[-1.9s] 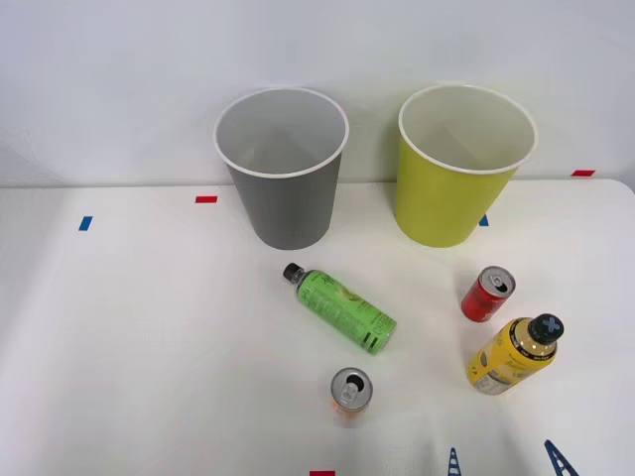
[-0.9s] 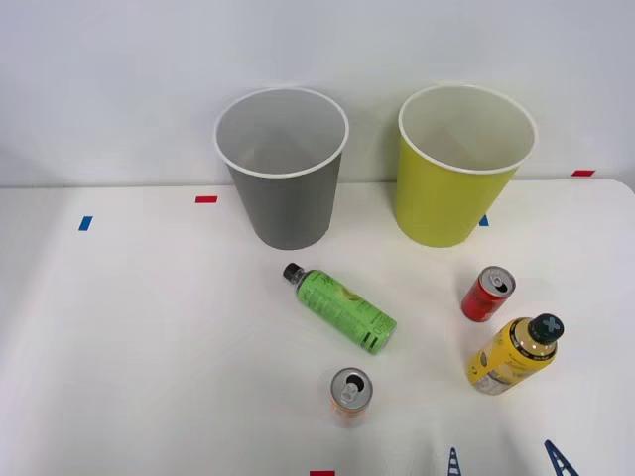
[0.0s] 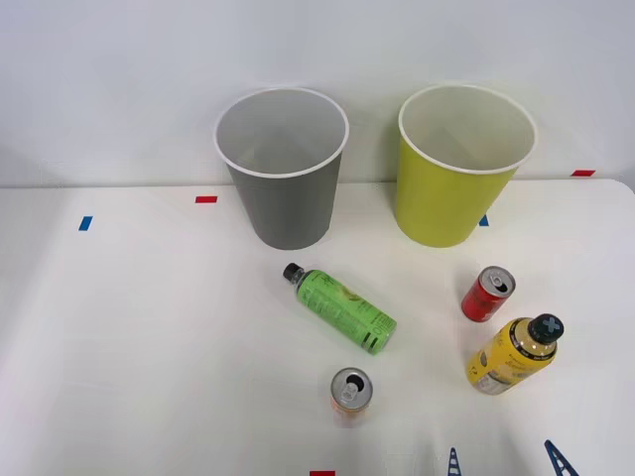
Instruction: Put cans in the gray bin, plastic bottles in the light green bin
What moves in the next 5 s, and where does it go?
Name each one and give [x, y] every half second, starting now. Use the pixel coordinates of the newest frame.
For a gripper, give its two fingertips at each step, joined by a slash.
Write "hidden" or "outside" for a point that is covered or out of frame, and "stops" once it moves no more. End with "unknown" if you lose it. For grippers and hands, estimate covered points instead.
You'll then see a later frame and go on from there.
robot's right gripper: [457, 453]/[545, 447] [457, 453]/[545, 447] [457, 453]/[545, 447] [457, 453]/[545, 447] [457, 453]/[545, 447] [457, 453]/[545, 447] [445, 457]/[528, 450] [459, 440]/[545, 441] [473, 417]/[557, 428] [470, 390]/[549, 396] [474, 348]/[552, 352]

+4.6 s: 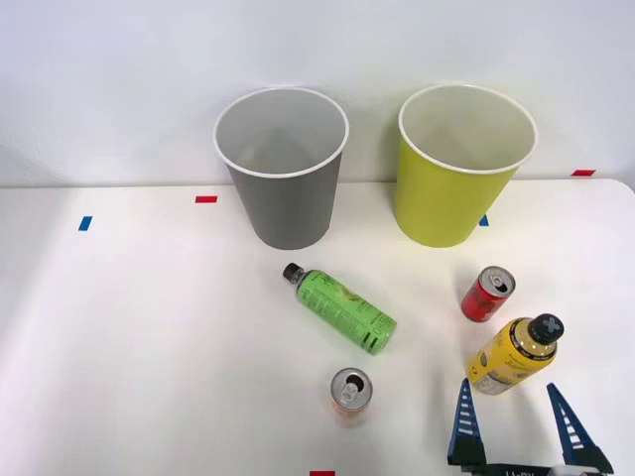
yellow plastic bottle: [513, 356] [513, 356] [513, 356] [512, 355] [513, 336] [518, 283] [536, 184] [540, 87] [529, 50] [503, 47] [458, 131]
robot's right gripper: [470, 379]/[549, 385] [474, 341]/[551, 345] [474, 324]/[549, 328] [499, 325]/[524, 326] [507, 316]/[523, 316] [502, 256]/[519, 255] [518, 157]/[536, 156] [523, 53]/[539, 52] [517, 21]/[532, 21] [480, 21]/[494, 20] [458, 27]/[509, 19]

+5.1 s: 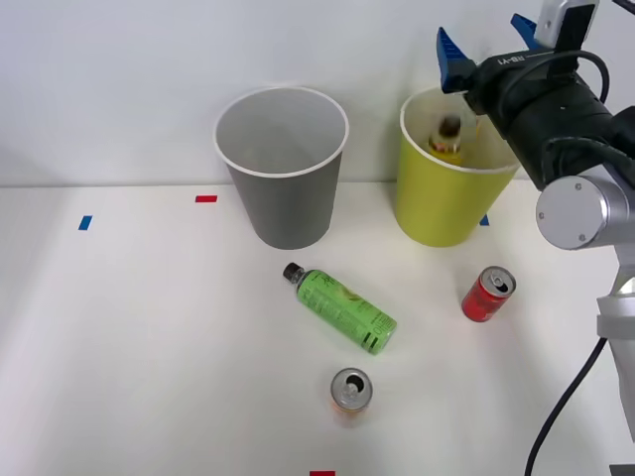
yellow plastic bottle: [443, 165] [451, 163] [456, 163] [460, 163] stops
robot's right gripper: [447, 30]/[513, 19] [454, 50]/[532, 33] [505, 137]/[600, 115] [554, 246]/outside [560, 306]/outside [560, 346]/outside [554, 370]/outside [509, 417]/[594, 424] [484, 427]/[571, 423] [476, 436]/[566, 429] [480, 435]/[571, 427]

